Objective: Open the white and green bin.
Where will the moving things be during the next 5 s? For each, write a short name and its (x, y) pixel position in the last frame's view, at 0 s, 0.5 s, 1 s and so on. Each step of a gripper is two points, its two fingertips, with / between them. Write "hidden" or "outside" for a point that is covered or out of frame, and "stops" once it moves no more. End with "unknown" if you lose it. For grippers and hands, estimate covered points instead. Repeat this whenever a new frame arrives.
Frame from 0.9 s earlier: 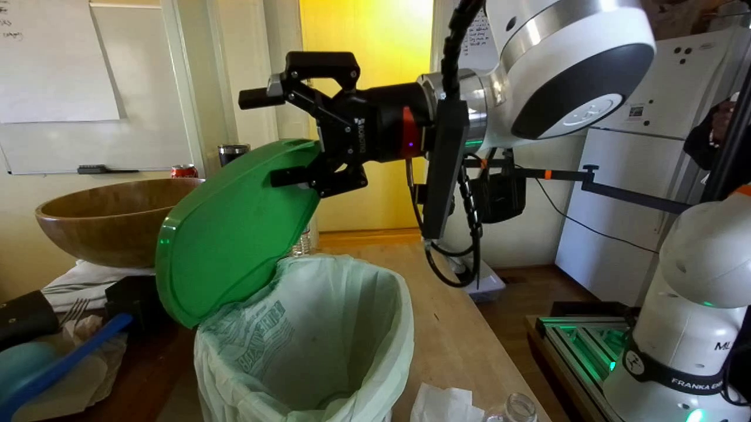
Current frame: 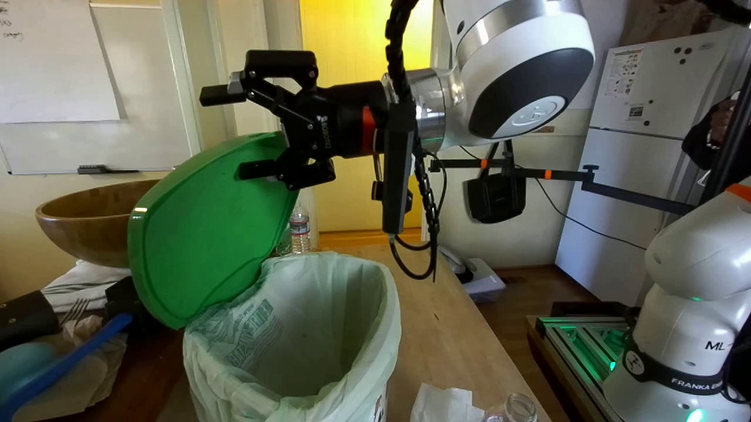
gripper: (238, 174)/(202, 106) (218, 155)/(181, 81) (213, 174)/(173, 101) (229, 211)/(187, 138) (278, 230)/(240, 170) (330, 225)/(296, 182) (359, 236)/(328, 210) (383, 259)/(353, 245) (425, 253)/(401, 246) (441, 194)/(423, 184) (440, 182)/(425, 173)

